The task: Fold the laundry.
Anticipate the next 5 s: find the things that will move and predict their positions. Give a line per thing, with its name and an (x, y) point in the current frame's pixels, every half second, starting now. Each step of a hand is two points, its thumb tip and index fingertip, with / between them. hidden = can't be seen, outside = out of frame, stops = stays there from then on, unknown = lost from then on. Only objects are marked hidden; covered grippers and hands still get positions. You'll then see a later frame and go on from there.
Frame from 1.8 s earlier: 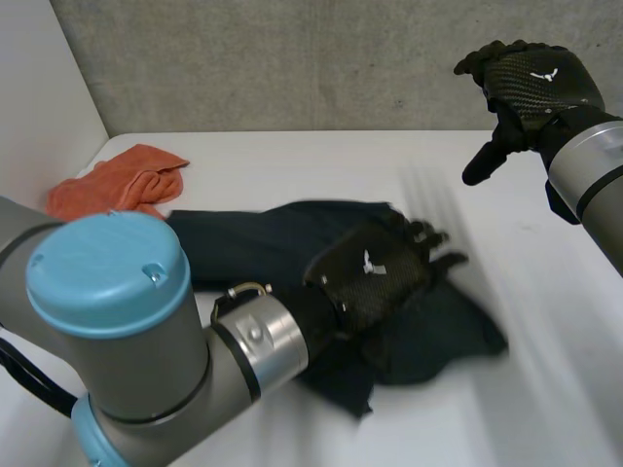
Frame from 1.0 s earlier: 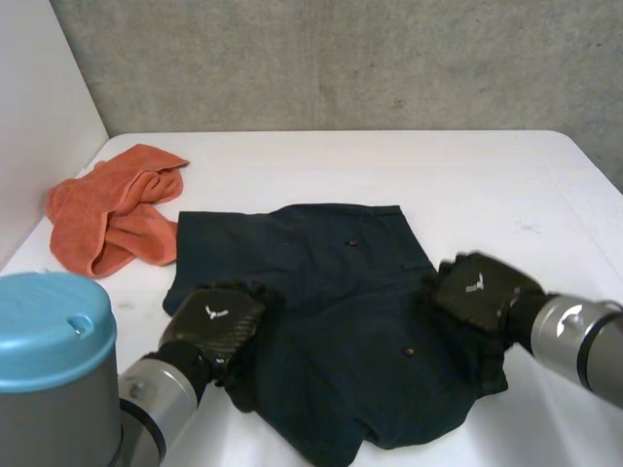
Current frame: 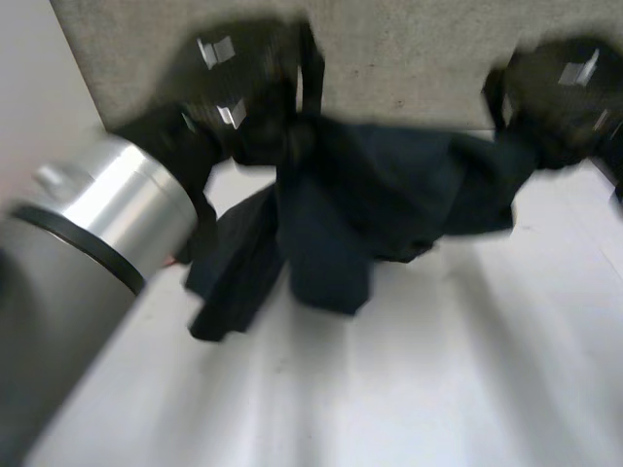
dark navy shorts: (341, 209) (346, 233) (314, 279) (302, 297) (289, 297) (280, 296) (290, 295) (312, 262) (336, 221) (341, 215) (333, 232)
left robot hand: (297, 151)/(313, 112) (212, 117)/(226, 90) (228, 190)/(233, 114) (275, 326)/(294, 247) (229, 343)/(249, 280) (180, 321)/(204, 258) (176, 377)/(203, 317) (182, 285)/(206, 239) (191, 155)/(210, 124) (210, 184)/(229, 153) (236, 321)/(257, 277)
right robot hand: (521, 156)/(496, 122) (458, 105)/(440, 70) (428, 197)/(402, 124) (410, 316)/(374, 231) (399, 366)/(364, 291) (398, 339)/(369, 289) (403, 325)/(376, 277) (418, 243)/(393, 201) (436, 143)/(414, 110) (443, 171)/(419, 139) (443, 285)/(414, 248)

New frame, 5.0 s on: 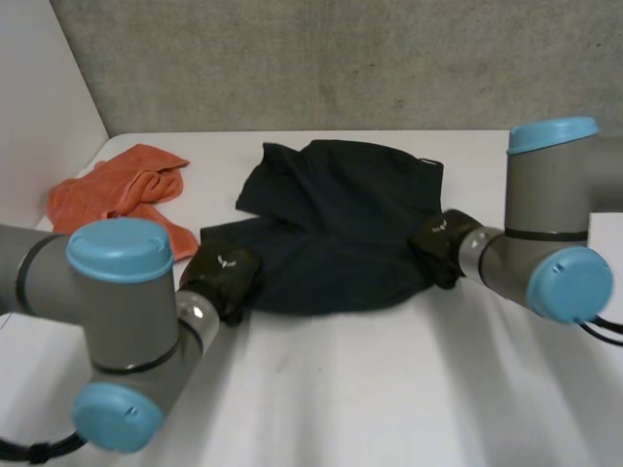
dark navy shorts: (333, 232) (349, 336) (342, 336) (338, 336) (338, 335) (342, 330) (355, 306) (369, 262) (367, 244) (358, 248) (360, 248)
left robot hand: (236, 321)/(257, 277) (238, 418)/(259, 368) (242, 337)/(266, 297) (235, 291)/(257, 260) (213, 298)/(232, 248) (211, 380)/(237, 310) (246, 346)/(268, 300) (275, 226)/(291, 180) (272, 220)/(292, 150) (255, 256)/(283, 161) (256, 262)/(282, 170)
right robot hand: (443, 285)/(414, 248) (511, 382)/(477, 339) (503, 381)/(464, 333) (498, 379)/(454, 327) (494, 371)/(450, 317) (485, 349)/(449, 299) (486, 316)/(457, 268) (478, 248)/(461, 198) (470, 254)/(459, 194) (471, 297)/(458, 236) (480, 290)/(466, 239)

